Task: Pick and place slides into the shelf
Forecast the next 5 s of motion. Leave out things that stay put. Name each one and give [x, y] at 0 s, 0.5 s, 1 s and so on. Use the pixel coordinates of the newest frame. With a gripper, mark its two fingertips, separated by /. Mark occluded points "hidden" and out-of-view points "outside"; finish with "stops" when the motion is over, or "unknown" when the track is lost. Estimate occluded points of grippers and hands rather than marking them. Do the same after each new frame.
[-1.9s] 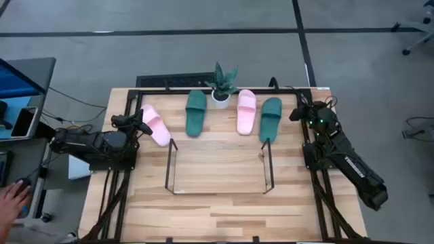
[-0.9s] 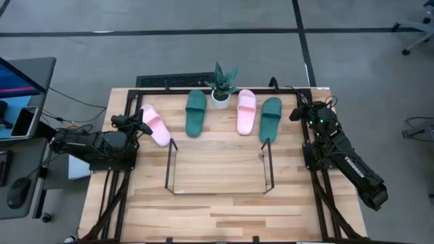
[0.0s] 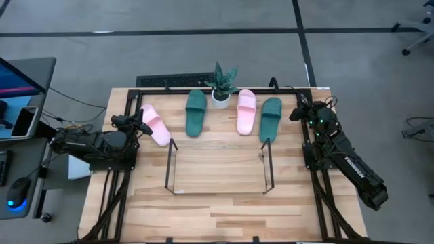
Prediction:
robot's left gripper: [143, 109]/[143, 109] [143, 109]/[143, 109] [143, 109]/[143, 109] [143, 109]/[143, 109] [144, 110]/[144, 110] [145, 110]/[145, 110] [153, 116]/[153, 116] [154, 117]/[154, 117] [154, 117]/[154, 117] [154, 117]/[154, 117] [153, 122]/[153, 122]
robot's right gripper: [297, 102]/[300, 102] [297, 102]/[300, 102] [297, 102]/[300, 102] [297, 102]/[300, 102] [297, 102]/[300, 101] [298, 98]/[301, 98] [300, 97]/[302, 98] [295, 97]/[297, 97] [293, 92]/[295, 91] [285, 84]/[288, 82] [281, 87]/[283, 85]

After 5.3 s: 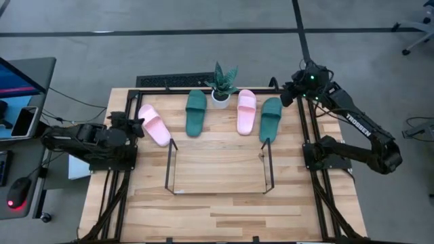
robot's left gripper: [144, 119]/[144, 119] [145, 127]/[145, 127] [145, 127]/[151, 130] [147, 130]/[154, 135] [153, 143]/[158, 149] [149, 137]/[153, 143] [151, 135]/[156, 141] [149, 122]/[154, 128] [148, 119]/[153, 124] stops
robot's right gripper: [282, 86]/[285, 84] [288, 83]/[291, 81] [290, 84]/[292, 82] [288, 88]/[290, 86] [292, 87]/[294, 84] [293, 88]/[296, 86] stops

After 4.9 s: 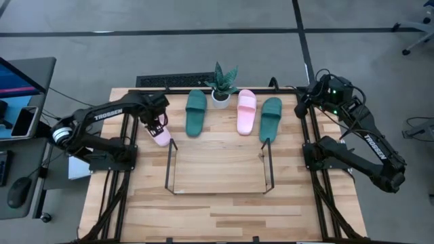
pink slide sandal: [155, 125] [155, 125] [155, 125] [154, 125] [153, 125] [153, 124] [149, 121] [148, 100] [166, 84] [177, 119] [194, 140]
robot's left gripper: [150, 119]/[154, 125] [147, 116]/[151, 122] [149, 119]/[154, 124] [150, 117]/[155, 122] [148, 120]/[152, 125] [147, 118]/[147, 119] [142, 112]/[142, 112] [140, 90]/[140, 90] [158, 72]/[158, 72] [173, 105]/[173, 105] [190, 126]/[190, 126]
robot's right gripper: [293, 91]/[296, 88] [293, 91]/[296, 88] [294, 92]/[297, 90] [305, 80]/[308, 78] [311, 79]/[314, 77] [310, 81]/[312, 79] [309, 85]/[312, 83] [311, 85]/[313, 83] [306, 88]/[309, 86] [304, 93]/[306, 90] [306, 94]/[309, 91]

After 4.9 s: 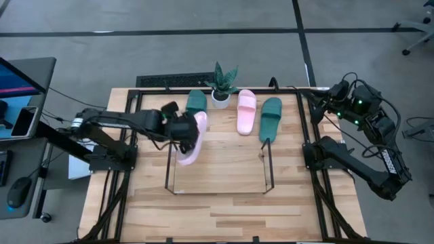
pink slide sandal: [193, 138] [197, 149] [191, 159] [189, 165] [189, 168] [189, 170] stops
robot's left gripper: [188, 124]/[188, 124] [190, 135]/[190, 135] [185, 147]/[185, 147] [186, 150]/[186, 150] [186, 155]/[186, 155] [183, 156]/[183, 156] [182, 160]/[182, 160] [182, 158]/[183, 162] [179, 159]/[181, 166] stops

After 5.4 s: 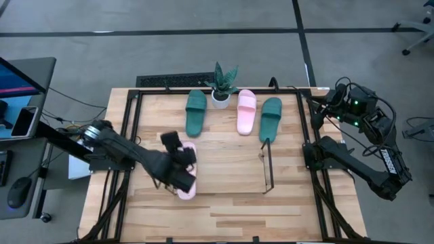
robot's left gripper: [181, 143]/[184, 152] [157, 101]/[165, 108] [145, 103]/[153, 109] [139, 101]/[146, 107] [138, 101]/[146, 107] [138, 101]/[146, 107] [138, 101]/[146, 108] [137, 99]/[144, 106] [137, 99]/[144, 106] [136, 99]/[144, 106] [134, 97]/[141, 103]
robot's right gripper: [306, 100]/[308, 98] [304, 95]/[306, 92] [297, 76]/[298, 73] [275, 71]/[276, 69] [266, 78]/[268, 76] [257, 87]/[260, 85] [256, 99]/[259, 98] [250, 107]/[253, 105] [253, 114]/[256, 109] [250, 111]/[253, 106] [251, 111]/[255, 106]

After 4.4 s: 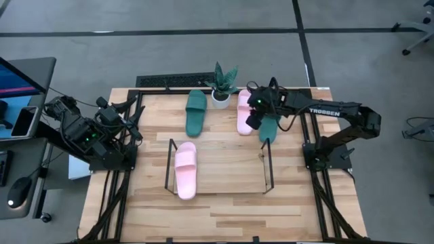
pink slide sandal: [246, 112] [246, 112] [246, 112] [246, 112] [246, 112] [246, 112] [246, 112] [247, 111] [247, 112] [250, 108] [255, 105]
robot's right gripper: [250, 111]/[253, 106] [251, 110]/[255, 105] [251, 114]/[255, 110] [250, 116]/[255, 111] [249, 112]/[254, 107] [249, 109]/[253, 104] [246, 107]/[250, 102] [249, 103]/[250, 102] [250, 106]/[250, 106] [255, 98]/[255, 98] [261, 95]/[261, 95]

